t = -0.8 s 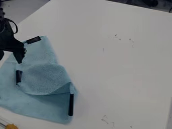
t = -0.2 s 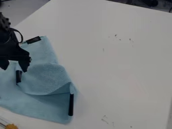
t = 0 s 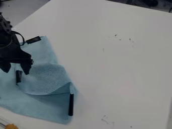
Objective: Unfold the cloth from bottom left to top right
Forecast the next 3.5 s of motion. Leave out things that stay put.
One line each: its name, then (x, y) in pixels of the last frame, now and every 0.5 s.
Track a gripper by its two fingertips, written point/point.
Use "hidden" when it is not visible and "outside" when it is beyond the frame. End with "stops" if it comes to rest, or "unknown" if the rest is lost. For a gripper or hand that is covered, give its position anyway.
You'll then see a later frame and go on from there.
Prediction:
light blue cloth: (37, 83) (37, 83) (37, 83) (37, 84) (37, 84) (38, 84) (42, 83) (49, 82)
black robot gripper: (27, 74)/(7, 73) (30, 78)/(10, 76) (31, 80)/(13, 79) (26, 78)/(21, 77) (35, 71)/(31, 70) (44, 64)/(41, 63) (69, 59)/(66, 58) (88, 55)/(85, 54)

